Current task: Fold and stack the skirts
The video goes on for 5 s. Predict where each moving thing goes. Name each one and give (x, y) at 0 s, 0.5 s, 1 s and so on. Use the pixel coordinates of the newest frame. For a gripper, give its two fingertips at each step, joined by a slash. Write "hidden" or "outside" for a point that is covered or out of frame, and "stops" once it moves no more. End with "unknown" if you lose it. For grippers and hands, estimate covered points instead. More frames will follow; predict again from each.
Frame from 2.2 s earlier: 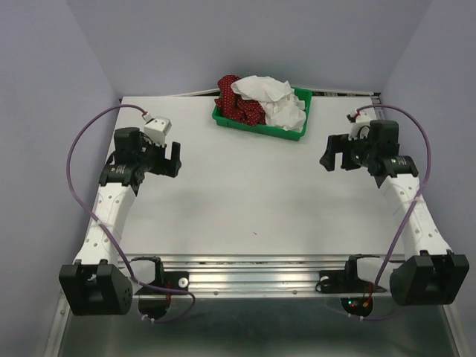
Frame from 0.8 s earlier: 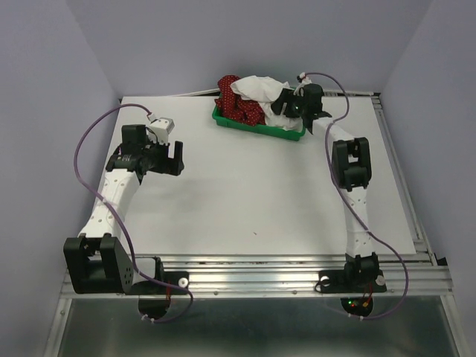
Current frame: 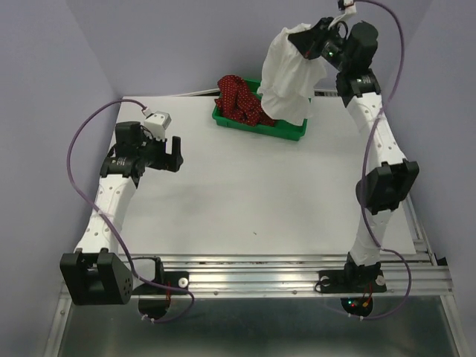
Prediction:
white ruffled skirt: (289, 76) (269, 161) (272, 202) (278, 209) (281, 209) (277, 210) (273, 212) (272, 214) (271, 216) (263, 211) (248, 202)
robot's left gripper: (160, 154)/(183, 160) (160, 145)/(183, 156) (179, 158)/(195, 173) (234, 159)/(242, 173) (239, 174)/(239, 174) (209, 209)/(209, 209) (231, 161)/(232, 165) (258, 170)/(260, 174) (262, 180)/(264, 184) (260, 182)/(260, 182) (254, 158)/(254, 158)
robot's right gripper: (289, 35)/(289, 35) (272, 113)/(272, 113) (292, 197)/(292, 196) (308, 222)/(317, 202) (317, 187)/(327, 172) (316, 197)/(321, 189) (308, 183)/(313, 176) (307, 212)/(309, 208) (307, 214)/(310, 210) (310, 218)/(312, 213) (313, 217)/(315, 211)

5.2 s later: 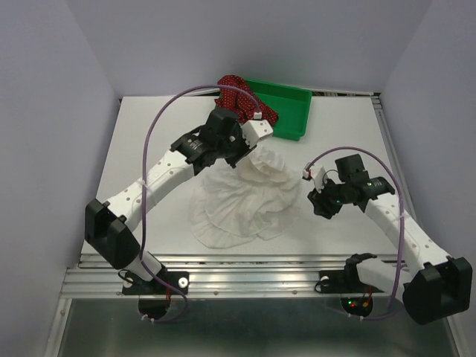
white ruffled skirt: (242, 198) (240, 200) (239, 202) (239, 202) (239, 199) (219, 190) (212, 189) (211, 189) (210, 189) (214, 182) (235, 167)
robot's left gripper: (247, 155)/(247, 155) (239, 167)/(239, 167) (234, 161)/(234, 161) (235, 161)/(235, 161) (227, 158)/(227, 158) (209, 142)/(209, 142) (210, 145)/(210, 145) (208, 147)/(208, 147) (206, 147)/(206, 147) (193, 143)/(193, 143) (184, 121)/(184, 121)
robot's right gripper: (313, 212)/(319, 203) (292, 184)/(300, 176) (277, 181)/(285, 172) (267, 178)/(276, 167) (275, 177)/(275, 175) (286, 153)/(288, 151) (253, 169)/(259, 156) (244, 163)/(248, 150) (238, 165)/(240, 153) (248, 157)/(248, 157) (273, 119)/(273, 119)

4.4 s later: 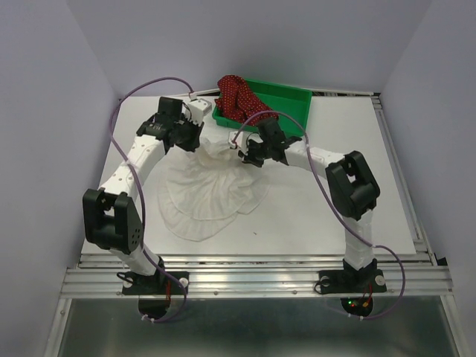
white ruffled skirt: (210, 188) (227, 159) (268, 200) (305, 236) (310, 233) (301, 222) (298, 222) (299, 222) (289, 207) (261, 160) (248, 122)
robot's left gripper: (199, 145)/(199, 145) (185, 126)/(185, 126) (173, 139)/(173, 139) (175, 166)/(175, 166) (226, 175)/(229, 180) (279, 198)/(281, 208) (285, 183)/(288, 204) (291, 189)/(292, 201) (286, 192)/(286, 192) (240, 128)/(240, 128) (215, 57)/(215, 57)
robot's right gripper: (243, 161)/(243, 161) (269, 122)/(269, 122) (291, 132)/(291, 132) (308, 181)/(308, 181) (314, 175)/(314, 175) (329, 162)/(329, 162) (333, 168)/(333, 168) (334, 168)/(334, 168) (336, 169)/(336, 169) (313, 143)/(313, 143) (298, 64)/(298, 64)

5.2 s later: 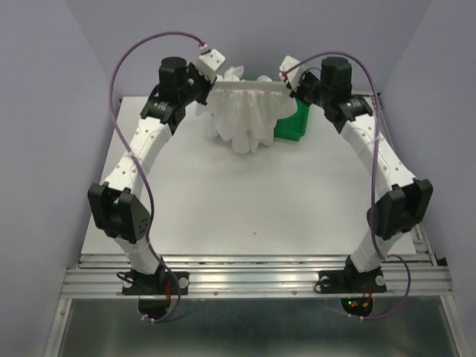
white ruffled skirt: (246, 110) (247, 165) (244, 192) (244, 195) (243, 195) (240, 191) (241, 190) (239, 189) (236, 188) (235, 187) (234, 185)
robot's left gripper: (212, 83)/(212, 83) (212, 183)/(212, 183) (219, 210)/(218, 226) (224, 192)/(226, 198) (217, 197)/(218, 199) (241, 212)/(241, 220) (236, 186)/(242, 202) (241, 216)/(243, 237) (245, 222)/(247, 242) (242, 216)/(246, 236) (243, 215)/(243, 215)
robot's right gripper: (297, 85)/(297, 85) (293, 175)/(293, 175) (304, 214)/(303, 189) (287, 196)/(290, 185) (292, 216)/(295, 207) (289, 178)/(295, 165) (292, 174)/(297, 155) (299, 189)/(293, 167) (293, 192)/(287, 178) (288, 183)/(288, 183) (288, 183)/(288, 183)

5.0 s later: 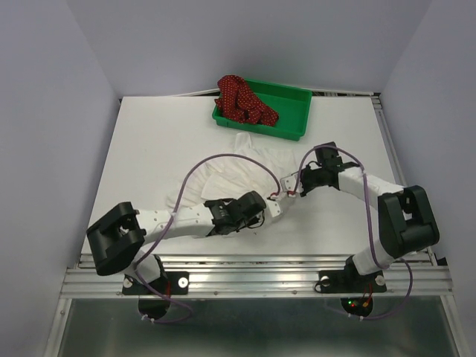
white ruffled skirt: (234, 184) (223, 175) (184, 143) (157, 127) (176, 166) (208, 186) (238, 199) (237, 200) (238, 199) stops
robot's left gripper: (243, 214)/(243, 214) (210, 170)/(210, 170) (145, 118)/(145, 118) (133, 119)/(133, 119) (186, 191)/(186, 191) (230, 207)/(230, 207) (266, 216)/(267, 228) (250, 173)/(256, 186) (220, 184)/(228, 191) (211, 178)/(220, 182) (201, 172)/(212, 176)
robot's right gripper: (288, 181)/(288, 181) (272, 126)/(272, 126) (208, 103)/(208, 103) (201, 90)/(201, 90) (230, 159)/(230, 159) (258, 147)/(258, 147) (300, 152)/(305, 130) (291, 127)/(301, 115) (274, 194)/(281, 194) (277, 187)/(285, 186) (275, 189)/(283, 191)

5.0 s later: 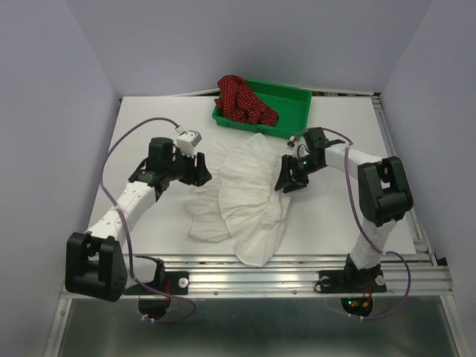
white ruffled skirt: (240, 198) (240, 198) (240, 199) (245, 198) (250, 198) (257, 201) (265, 194) (268, 192) stops
robot's left gripper: (201, 172)/(212, 176) (200, 172)/(211, 176) (200, 171)/(212, 175) (200, 171)/(212, 175) (199, 172)/(210, 176) (208, 176)/(219, 183) (228, 200)/(232, 219) (240, 217)/(242, 240) (239, 223)/(240, 244) (241, 227)/(242, 240) (241, 225)/(241, 225)
robot's right gripper: (275, 189)/(283, 191) (273, 187)/(278, 189) (272, 193)/(279, 198) (272, 190)/(272, 190) (292, 181)/(292, 181) (294, 203)/(294, 203) (292, 182)/(305, 183) (312, 203)/(317, 181) (307, 223)/(302, 204) (301, 208)/(301, 207) (303, 206)/(303, 206)

